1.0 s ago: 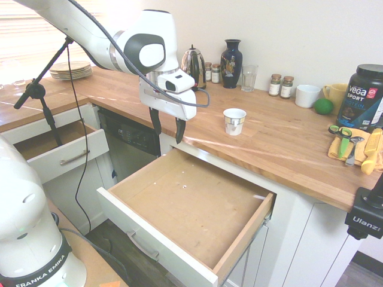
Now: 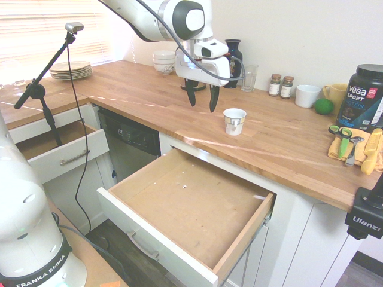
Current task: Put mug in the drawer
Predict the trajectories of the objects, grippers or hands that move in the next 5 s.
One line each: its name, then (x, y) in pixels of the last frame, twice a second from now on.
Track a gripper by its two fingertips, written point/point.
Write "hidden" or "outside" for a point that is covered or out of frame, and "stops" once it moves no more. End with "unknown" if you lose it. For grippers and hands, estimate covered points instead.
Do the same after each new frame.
white patterned mug: (235, 121) (235, 121) (235, 121) (234, 122) (233, 123) (233, 123) (233, 123) (232, 123) (229, 124) (226, 121) (215, 120)
gripper: (213, 110)/(195, 104) (230, 104)/(214, 98) (234, 115)/(218, 109) (232, 124)/(217, 117) (231, 130)/(216, 123) (231, 130)/(217, 123) (228, 128)/(220, 125) (227, 127)/(224, 126) (225, 126)/(225, 126) (219, 119)/(219, 119) (209, 115)/(209, 115)

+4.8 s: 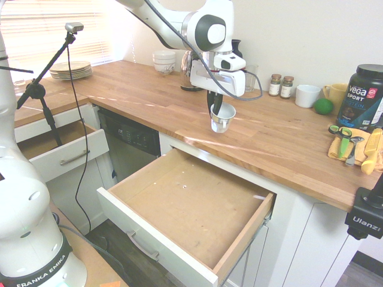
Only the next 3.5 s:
white patterned mug: (222, 117) (206, 124) (196, 158) (192, 191) (193, 205) (195, 205) (195, 203) (195, 202)
gripper: (215, 116)/(215, 116) (198, 120)/(198, 120) (187, 152)/(187, 152) (184, 188)/(184, 188) (185, 203)/(185, 203) (188, 200)/(188, 200) (189, 198)/(189, 198) (192, 197)/(189, 195)

